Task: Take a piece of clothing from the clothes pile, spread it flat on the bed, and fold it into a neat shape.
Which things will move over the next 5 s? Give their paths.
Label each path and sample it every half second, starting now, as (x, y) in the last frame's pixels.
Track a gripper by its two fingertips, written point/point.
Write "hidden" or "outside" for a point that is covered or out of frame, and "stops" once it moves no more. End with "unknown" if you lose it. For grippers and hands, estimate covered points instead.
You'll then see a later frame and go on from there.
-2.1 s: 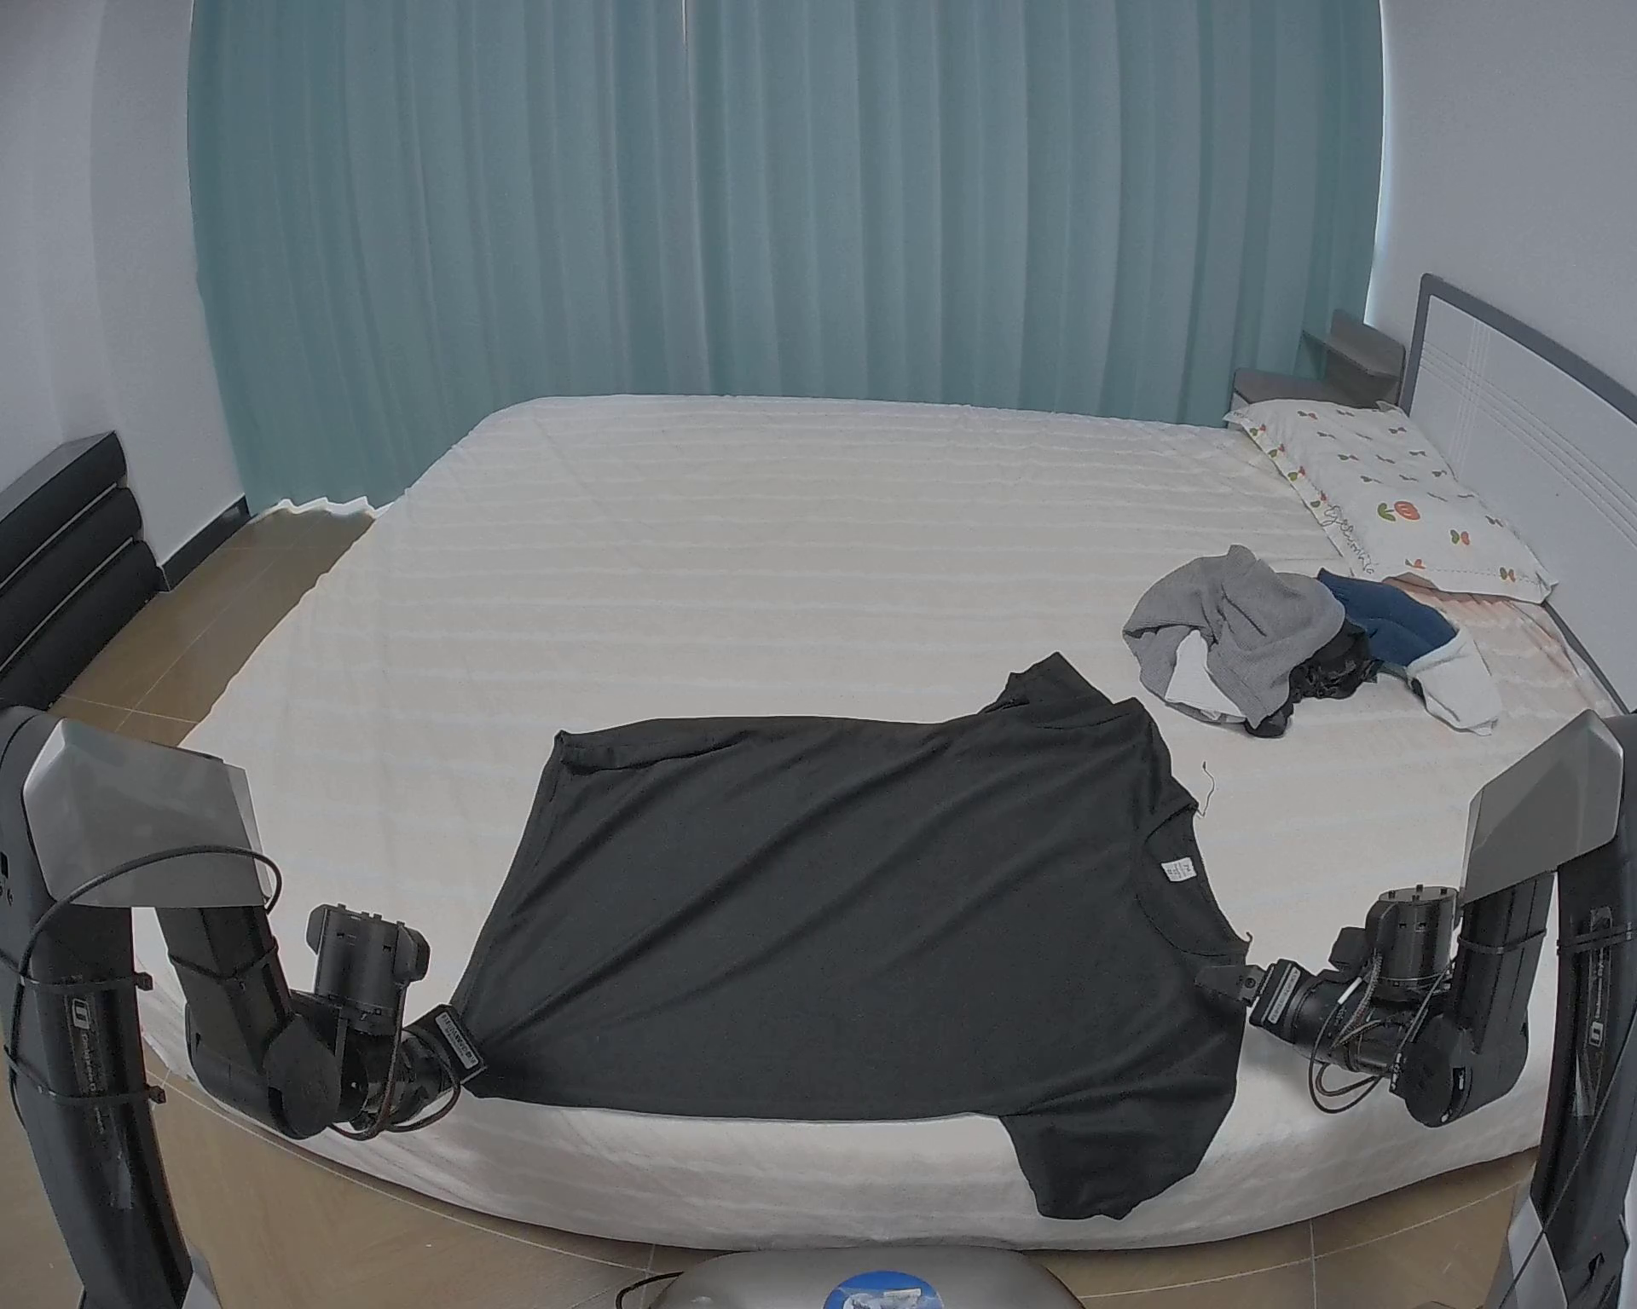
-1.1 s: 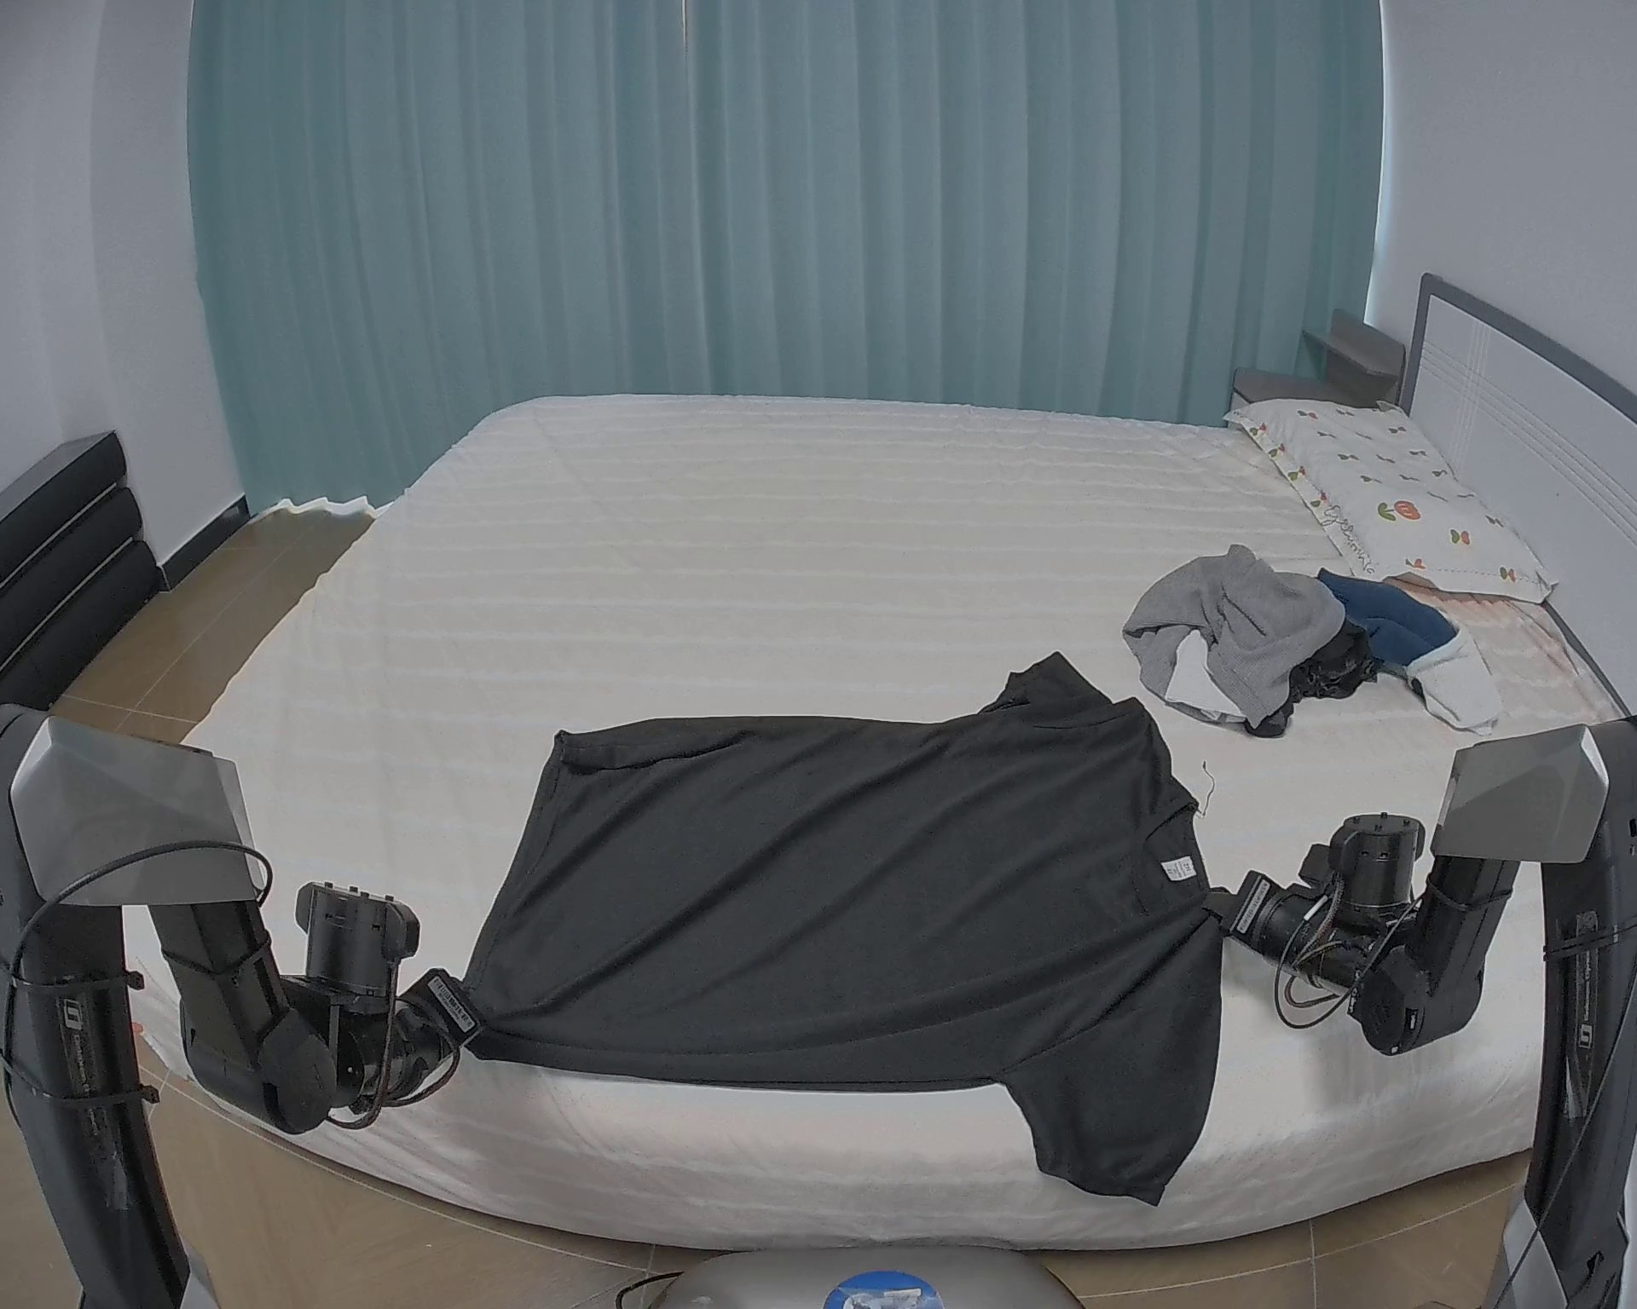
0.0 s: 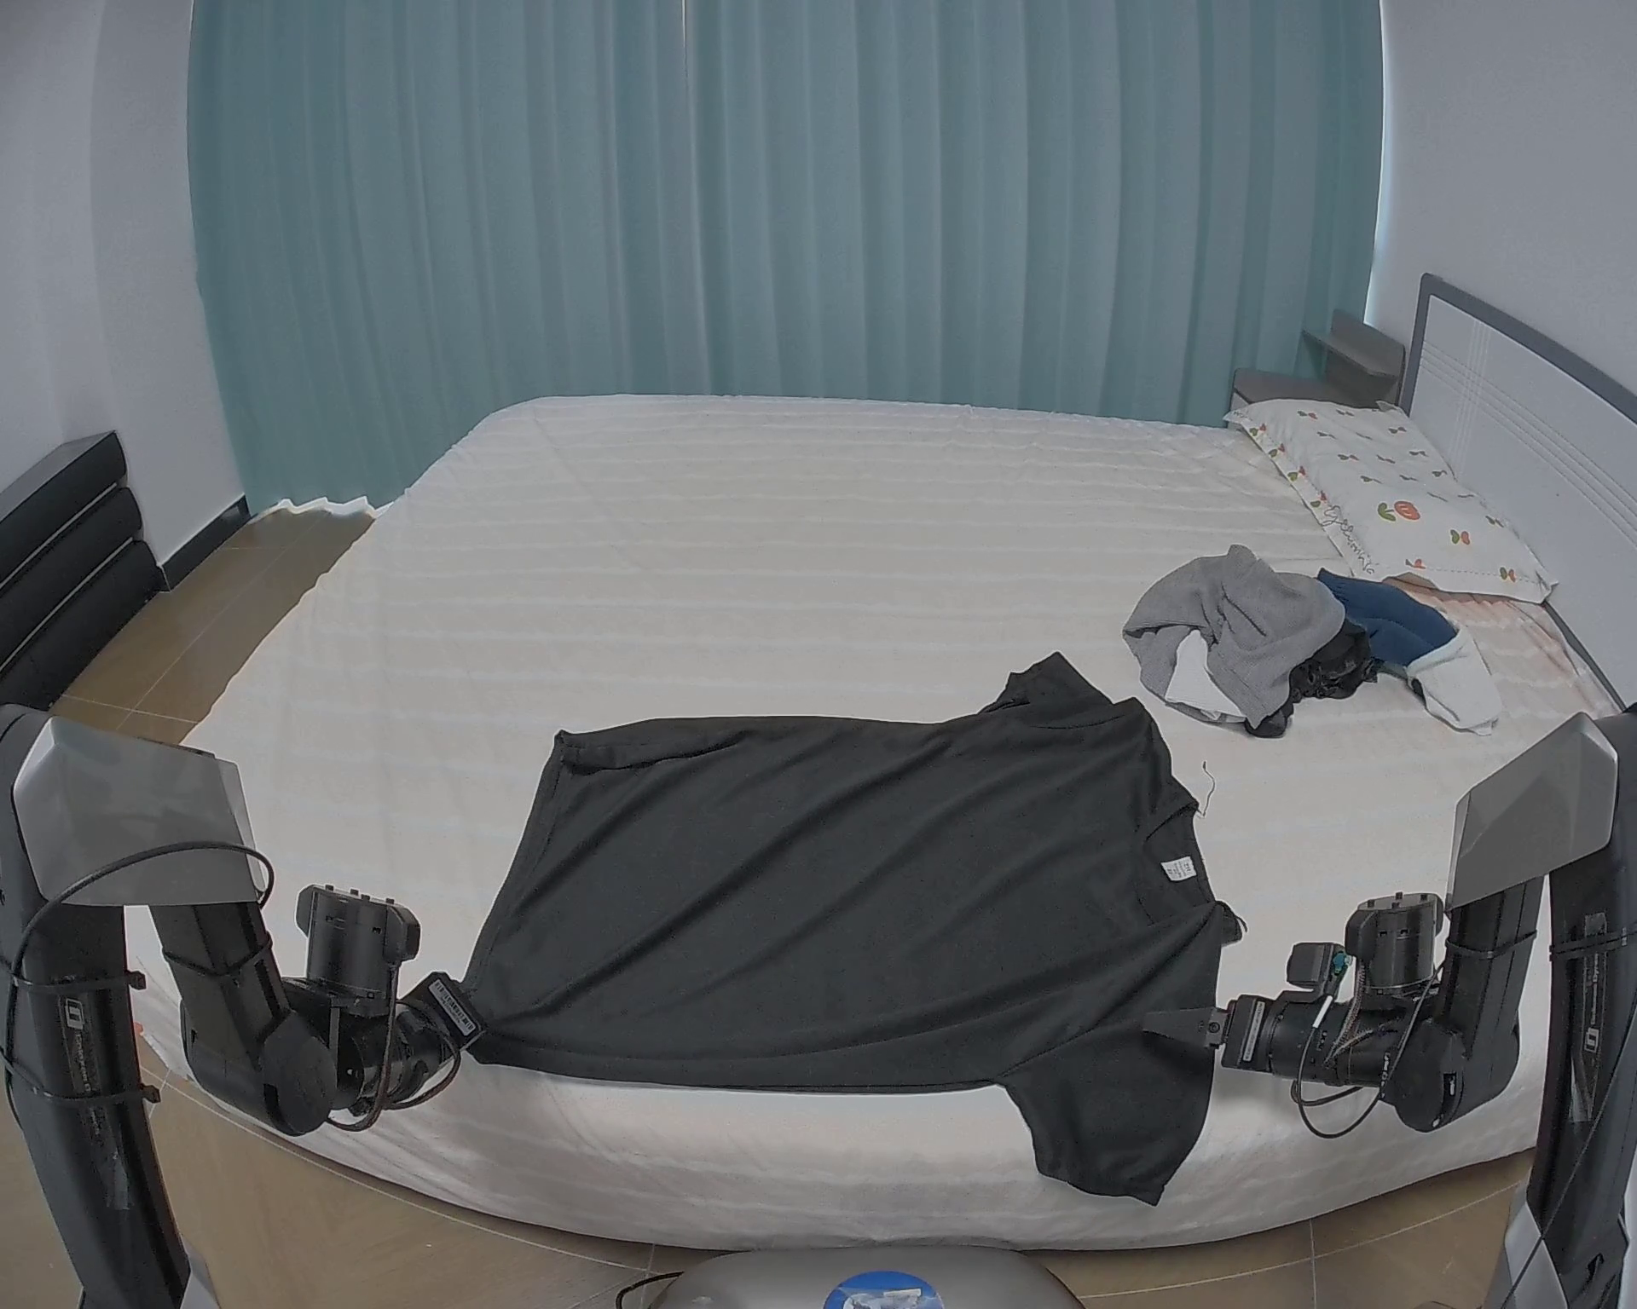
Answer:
robot's left gripper: (453, 1033)/(457, 1029) (453, 1033)/(457, 1030) (452, 1035)/(456, 1031) (451, 1040)/(455, 1036) (453, 1043)/(458, 1040) (453, 1045)/(458, 1041) (453, 1045)/(458, 1041) (453, 1043)/(458, 1040) (443, 1048)/(448, 1045) (443, 1055)/(448, 1052) (400, 1086)/(489, 1041)
robot's right gripper: (1150, 1011)/(1216, 1024) (1185, 1029)/(1190, 1030) (1226, 1040)/(1230, 1041) (1213, 1016)/(1217, 1017) (1165, 981)/(1214, 989) (1163, 1012)/(1222, 1024) (1151, 1017)/(1191, 1021) (1204, 1035)/(1207, 1036) (1239, 1055)/(1242, 1055) (1246, 1066)/(1249, 1066) (1248, 1070)/(1251, 1070)

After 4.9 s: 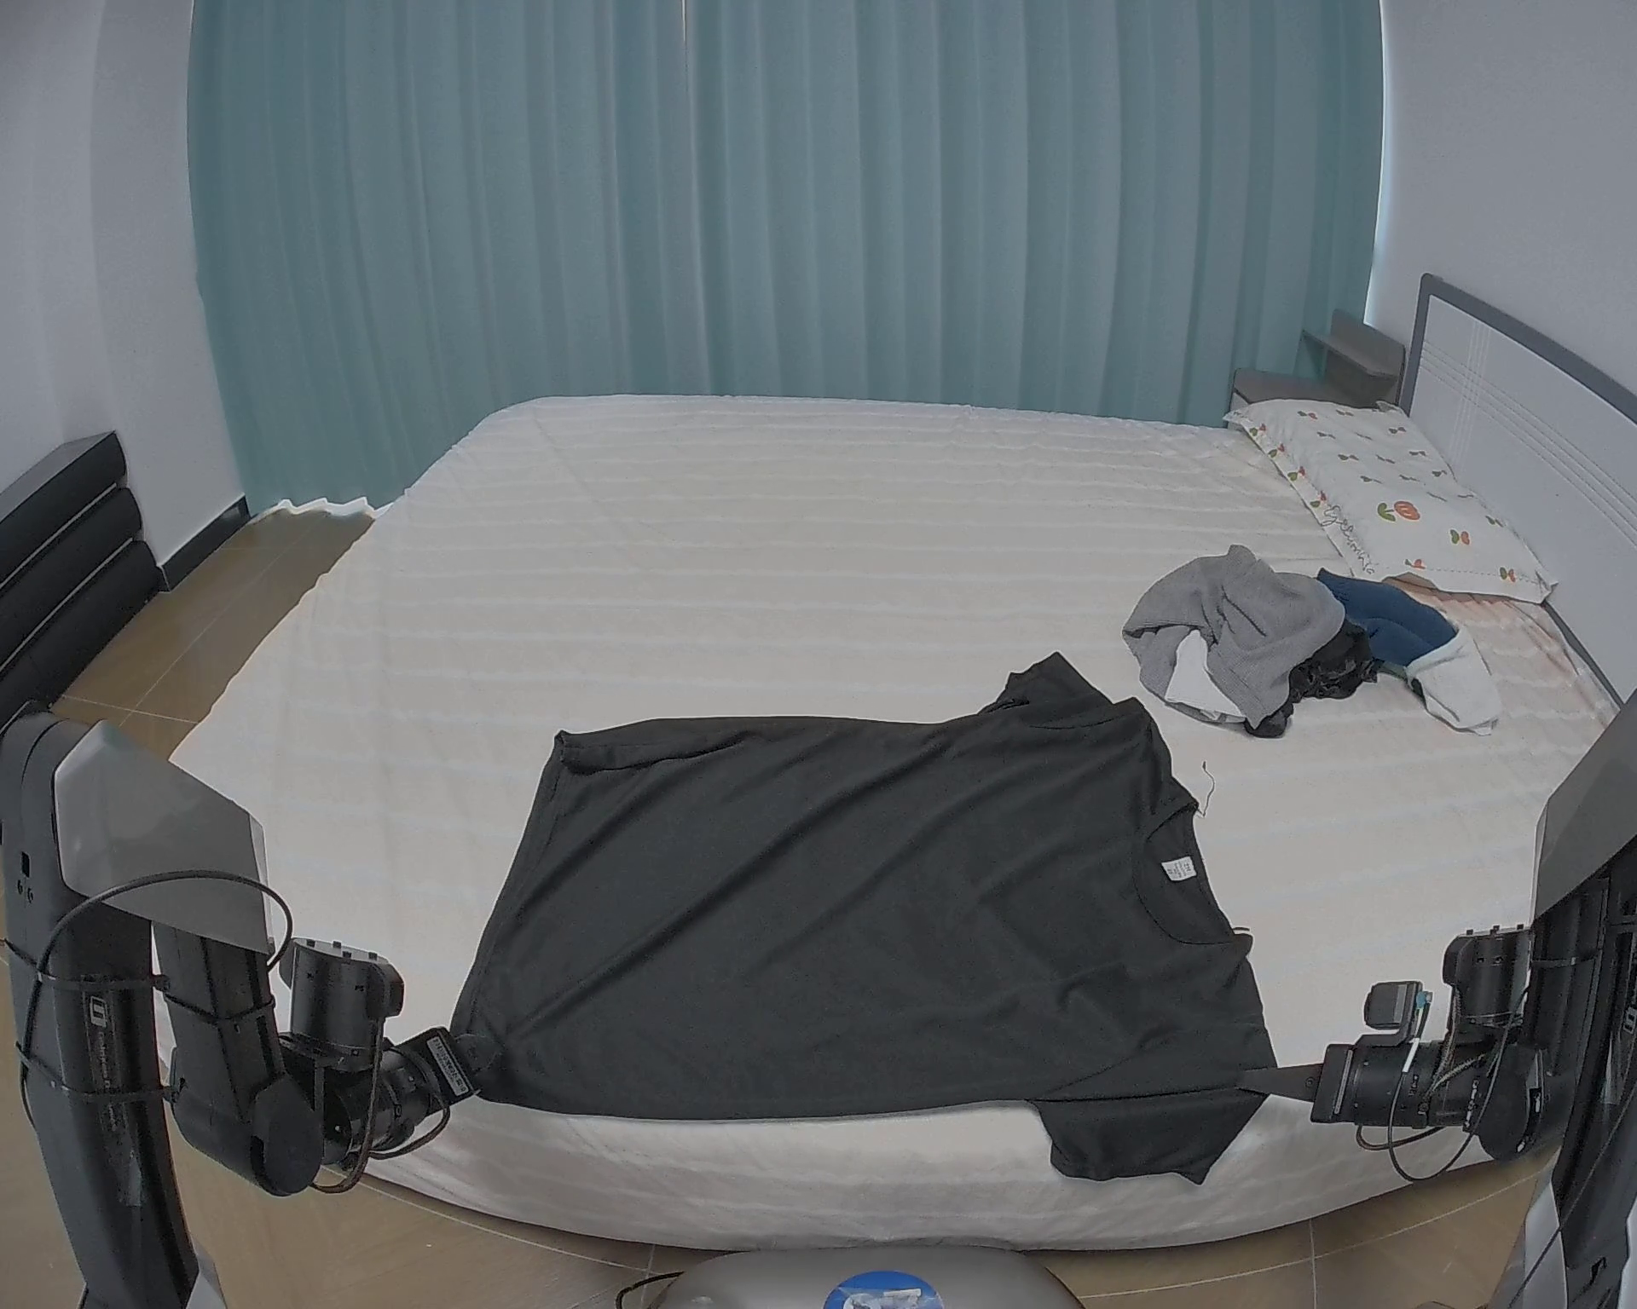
black t-shirt: (895, 920) (898, 920) (900, 918) (900, 918) (900, 918) (898, 918) (895, 935) (891, 957) (888, 974) (885, 981) (895, 943)
robot's left gripper: (400, 1088)/(487, 1046) (426, 1074)/(512, 1031) (446, 1084)/(538, 1053) (461, 1081)/(550, 1059) (478, 1086)/(484, 1085) (449, 1060)/(454, 1058) (433, 1078)/(439, 1077) (421, 1112)/(427, 1112) (423, 1139)/(429, 1139) (418, 1146)/(424, 1147) (419, 1036)/(425, 1033)
robot's right gripper: (1246, 1070)/(1249, 1070) (1259, 1059)/(1261, 1060) (1264, 1041)/(1266, 1042) (1262, 1044)/(1264, 1045) (1262, 1047)/(1264, 1048) (1259, 1066)/(1262, 1066) (1259, 1117)/(1262, 1117) (1265, 1135)/(1268, 1134) (1270, 1146)/(1273, 1145) (1277, 1150)/(1280, 1149) (1287, 1061)/(1290, 1061)

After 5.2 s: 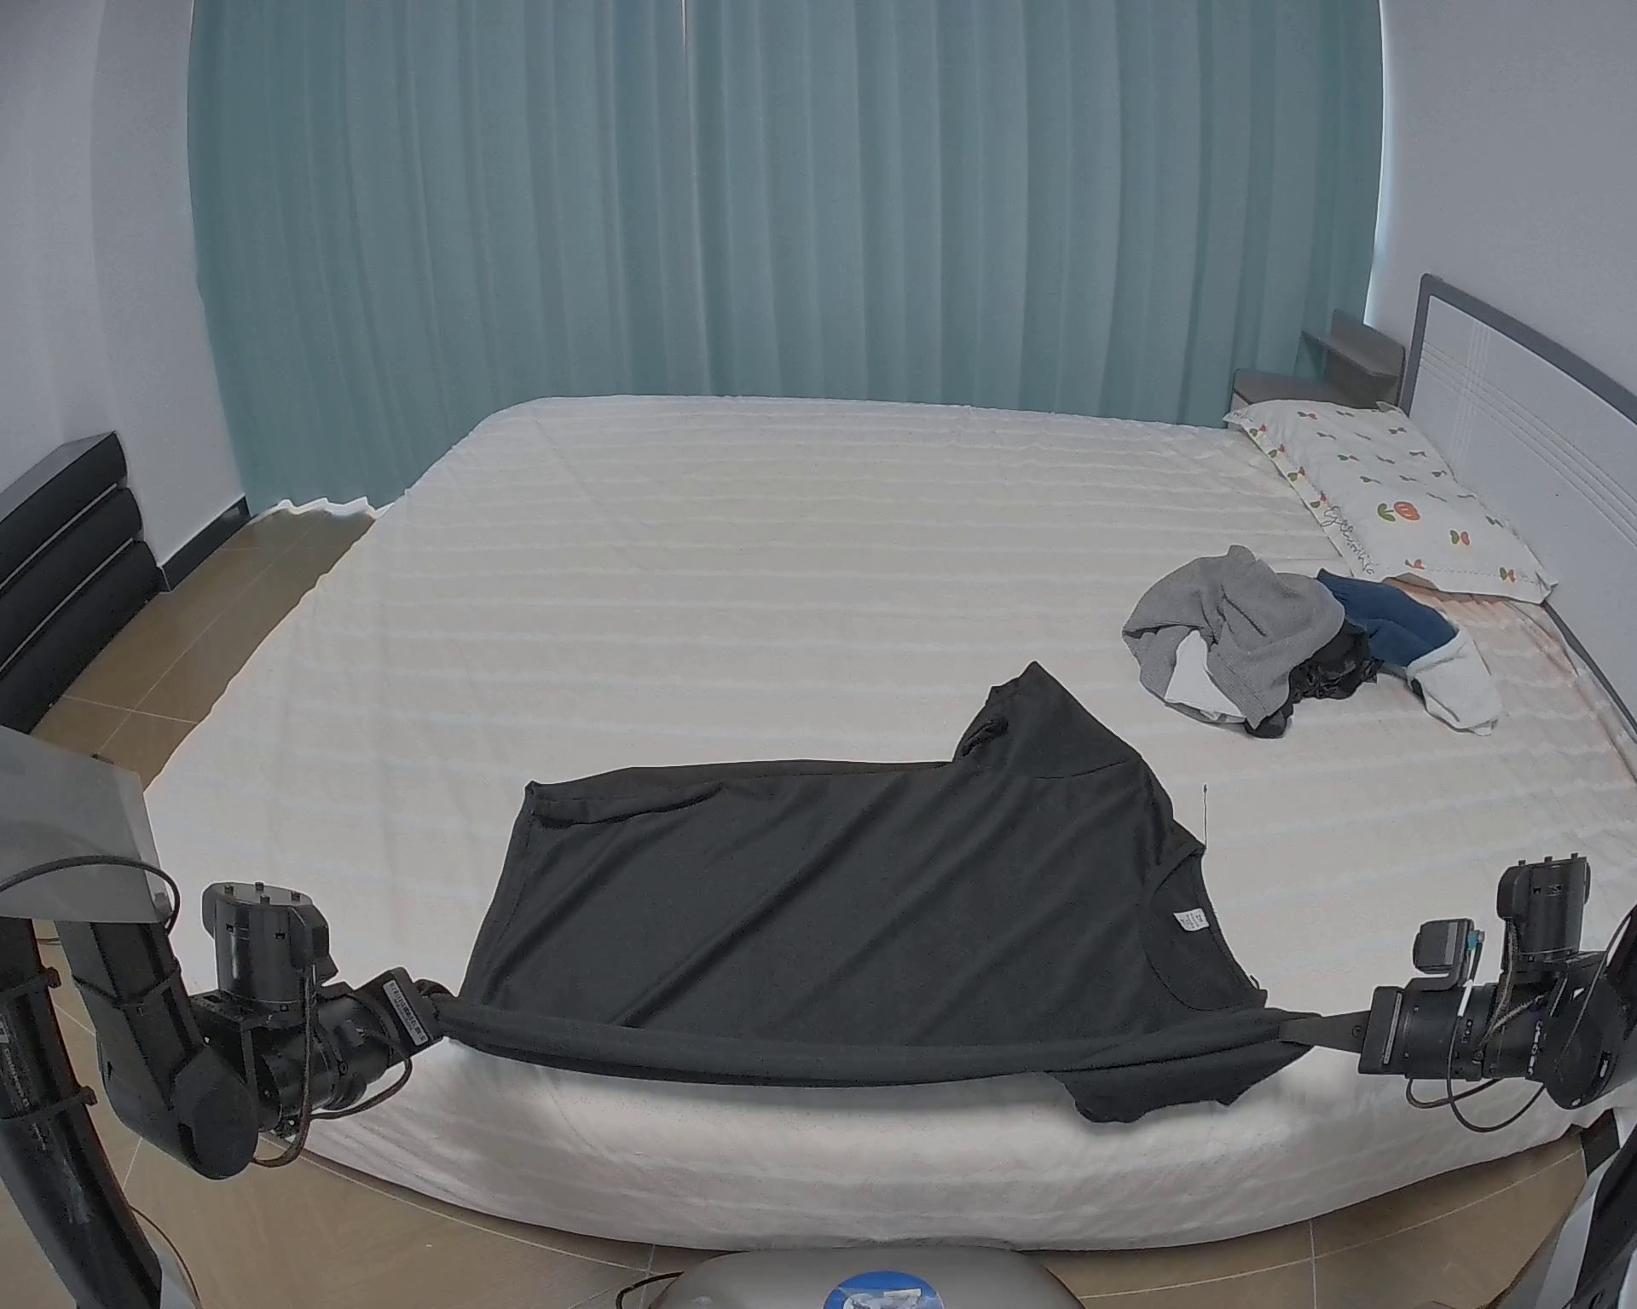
black t-shirt: (900, 923) (897, 920) (894, 915) (893, 912) (893, 911) (893, 910) (893, 910) (891, 925) (890, 951) stops
robot's left gripper: (420, 1008)/(425, 1005) (429, 974)/(434, 971) (450, 953)/(454, 949) (470, 945)/(474, 941) (470, 947)/(474, 944) (451, 971)/(501, 922) (435, 965)/(495, 887) (424, 965)/(476, 880) (422, 985)/(478, 901) (424, 976)/(483, 890) (514, 971)/(572, 874)
robot's right gripper: (1286, 1015)/(1289, 1015) (1267, 967)/(1270, 967) (1235, 931)/(1238, 932) (1211, 928)/(1214, 929) (1201, 905)/(1205, 907) (1175, 910)/(1213, 936) (1193, 845)/(1223, 908) (1199, 861)/(1225, 930) stops

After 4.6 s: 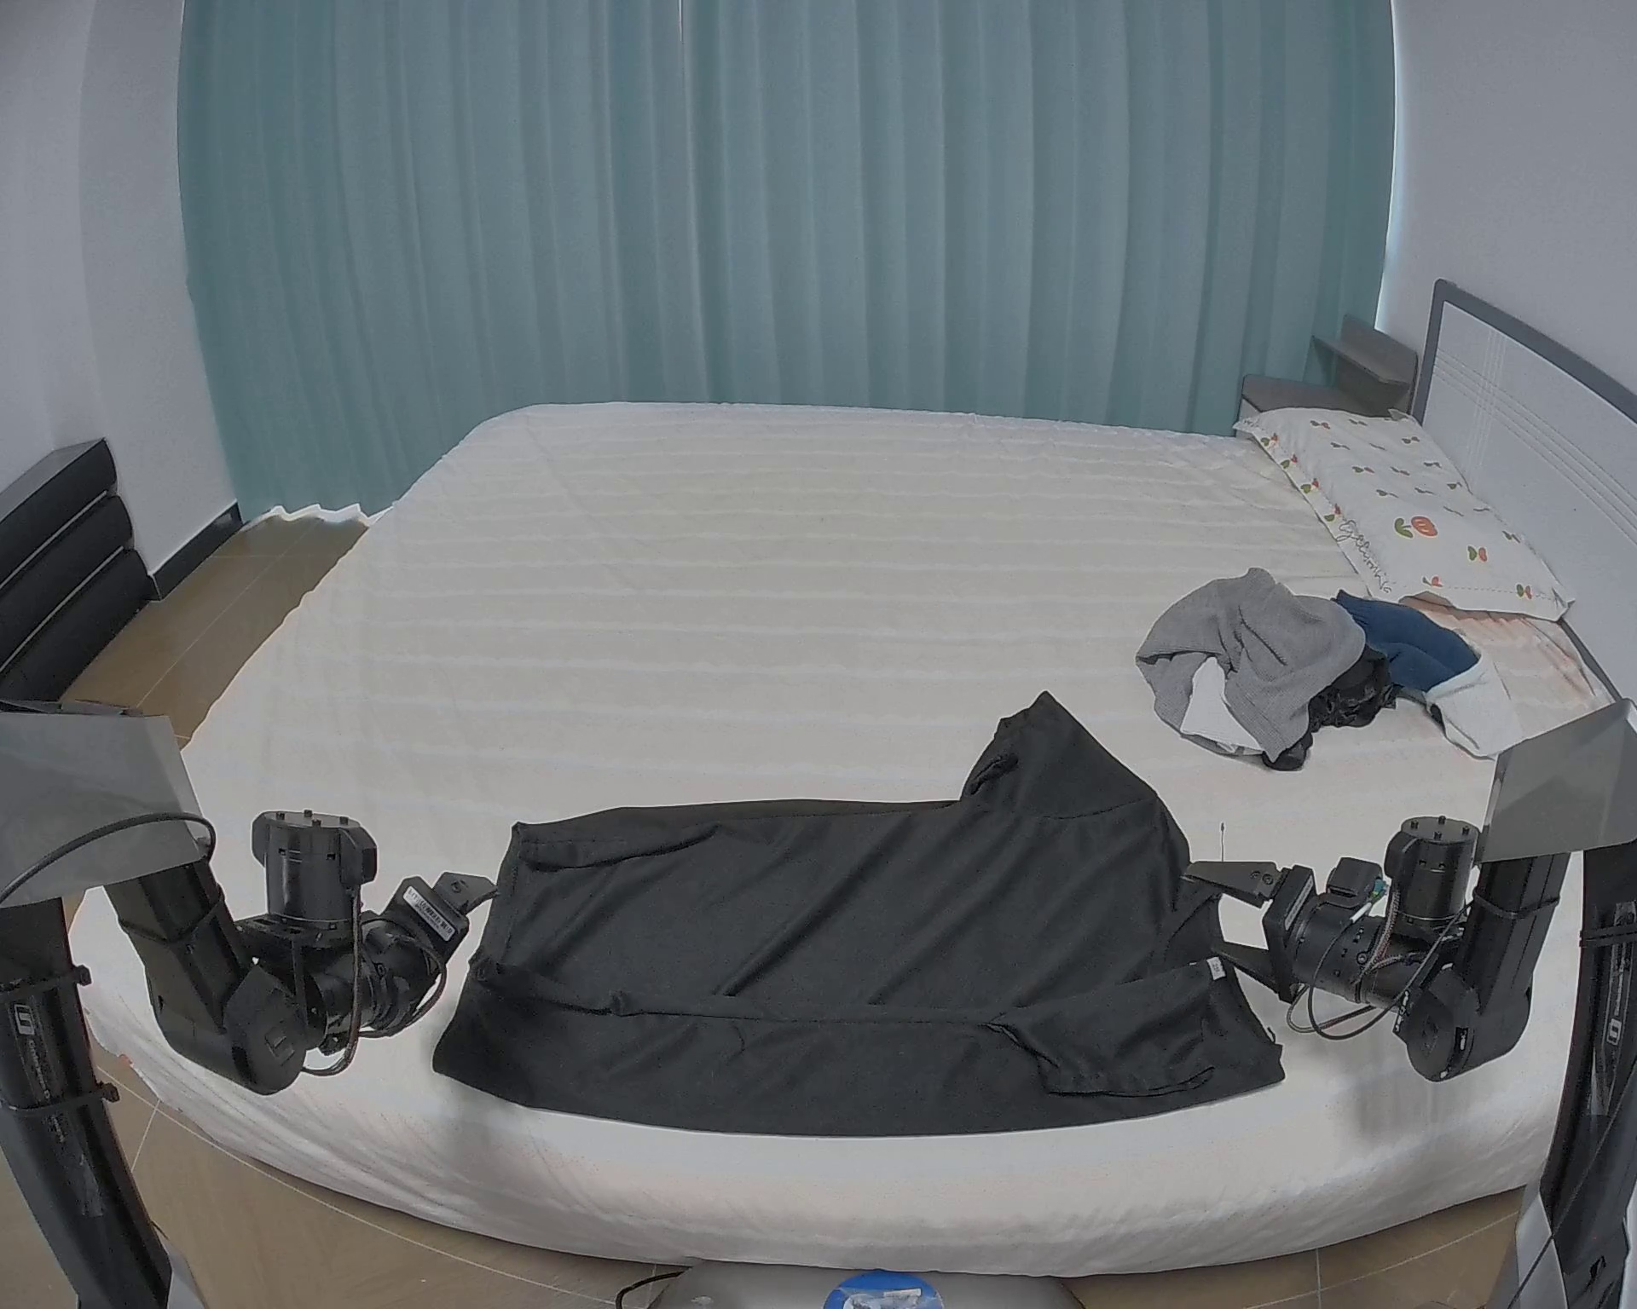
robot's left gripper: (435, 979)/(497, 893) (523, 971)/(584, 875) (547, 985)/(614, 894) (559, 1015)/(636, 932) (526, 982)/(604, 905) (478, 946)/(543, 865) (437, 943)/(494, 856) (409, 1007)/(484, 951) (439, 1023)/(520, 978) (453, 1034)/(517, 1000) (454, 1056)/(459, 1054)

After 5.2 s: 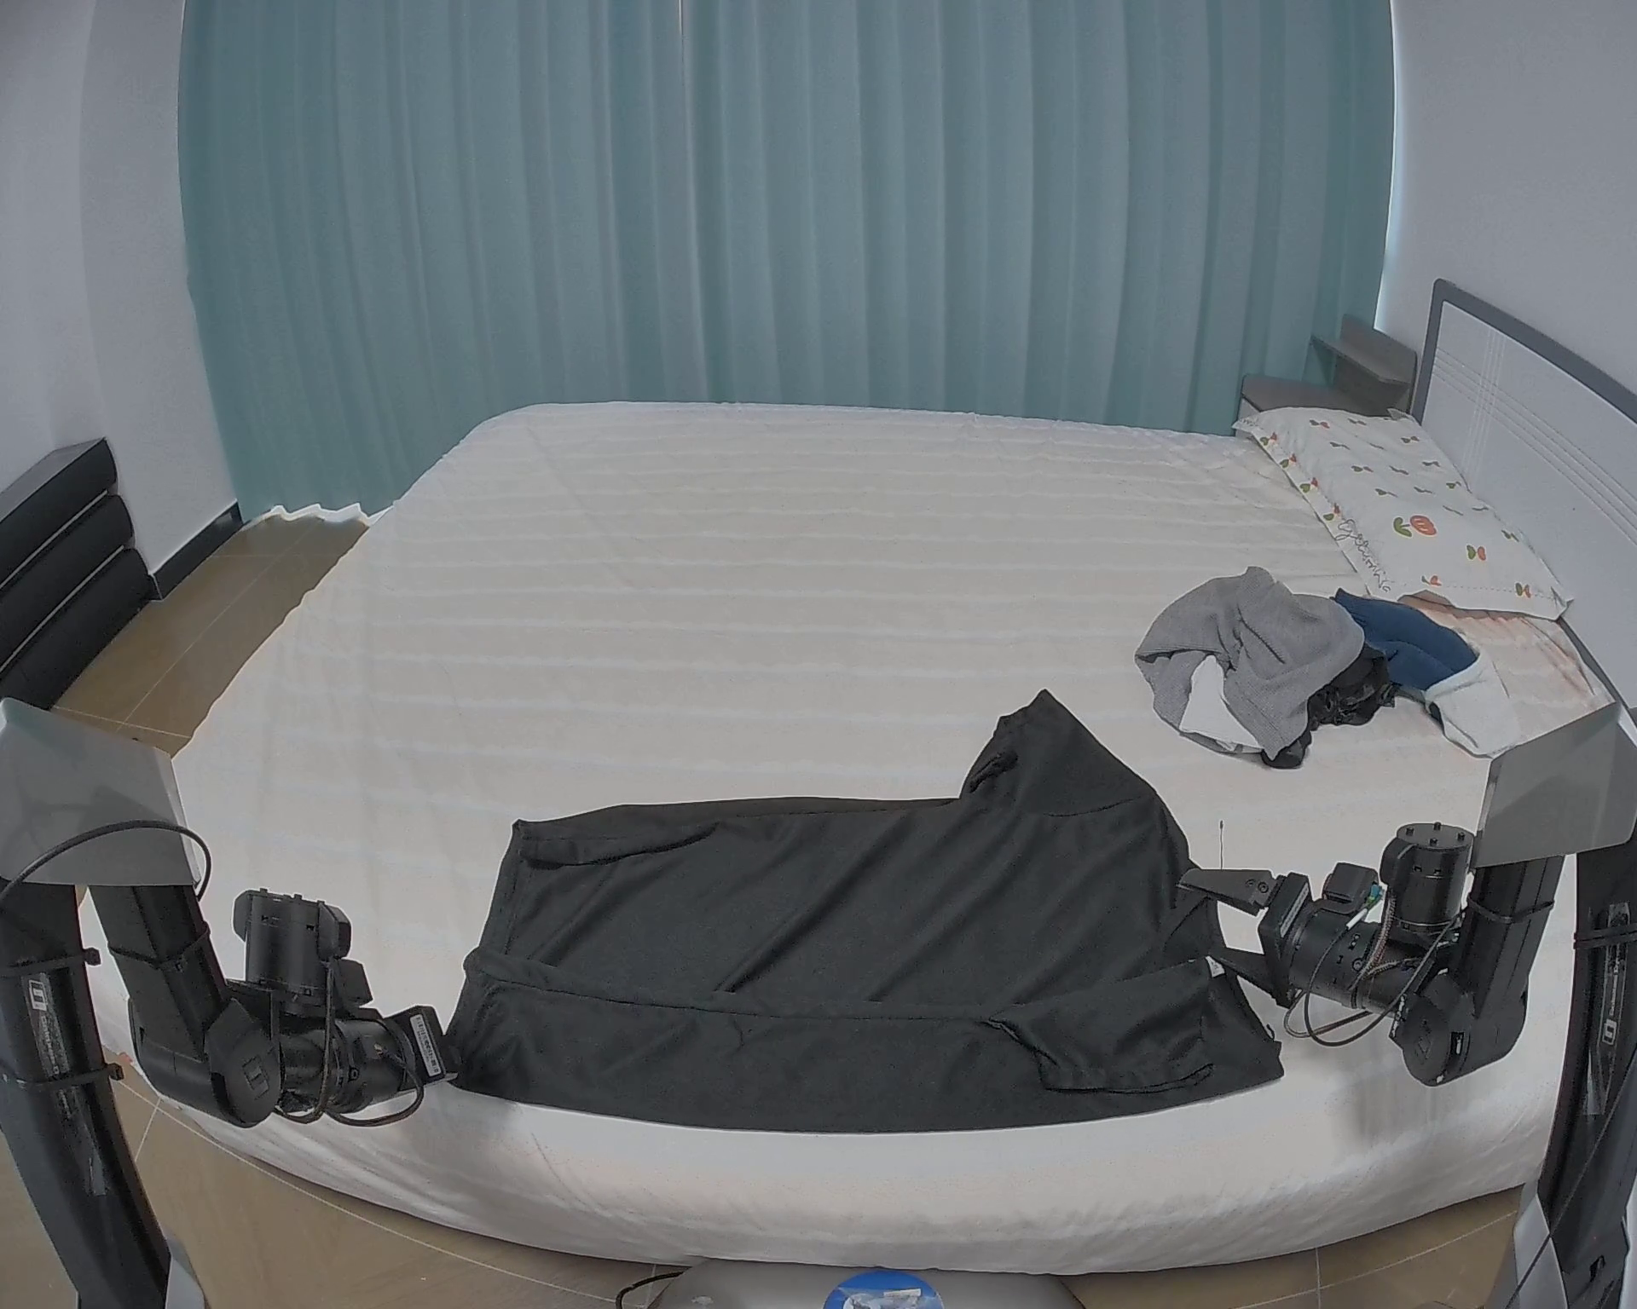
robot's left gripper: (446, 1059)/(451, 1057) (432, 1066)/(437, 1064) (389, 1069)/(471, 1042) (409, 987)/(482, 925) (462, 985)/(542, 932) (475, 981)/(521, 952) (471, 964)/(476, 961) (470, 968)/(475, 964) (471, 969)/(476, 965) (471, 970)/(476, 966) (459, 963)/(464, 960)
robot's right gripper: (1191, 869)/(1217, 939) (1191, 869)/(1217, 939) (1191, 869)/(1217, 939) (1191, 869)/(1217, 939) (1191, 869)/(1217, 939) (1191, 867)/(1218, 936) (1172, 877)/(1209, 931) (1153, 924)/(1209, 950) (1148, 969)/(1209, 980) (1186, 974)/(1190, 975) (1212, 969)/(1216, 970)

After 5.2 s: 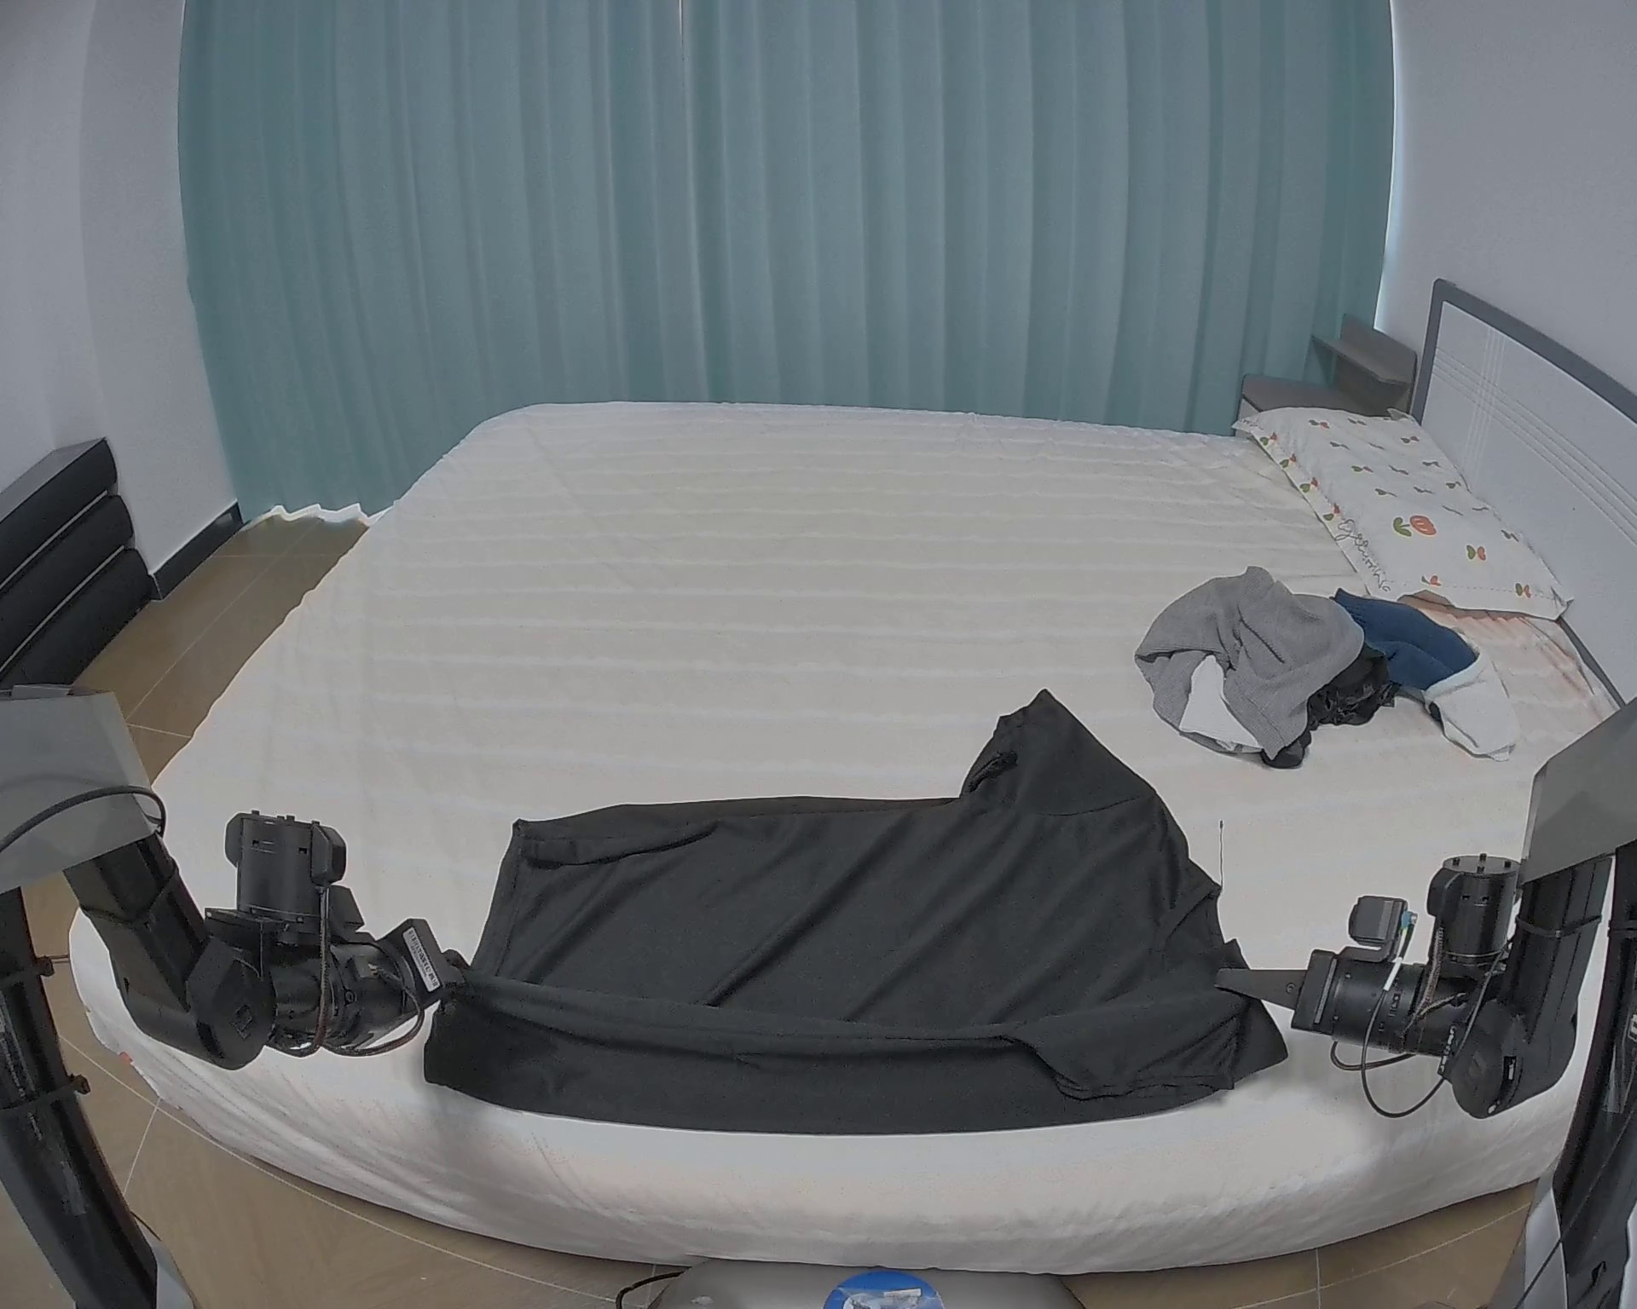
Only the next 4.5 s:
robot's left gripper: (450, 988)/(456, 984) (445, 975)/(450, 972) (454, 984)/(459, 980) (466, 993)/(471, 989) (470, 983)/(475, 980) (431, 1009)/(514, 953) (410, 1006)/(489, 945) stops
robot's right gripper: (1229, 964)/(1232, 965) (1244, 953)/(1246, 954) (1217, 956)/(1220, 957) (1200, 960)/(1203, 961) (1203, 950)/(1206, 952) (1177, 936)/(1224, 967) (1192, 913)/(1230, 961) stops

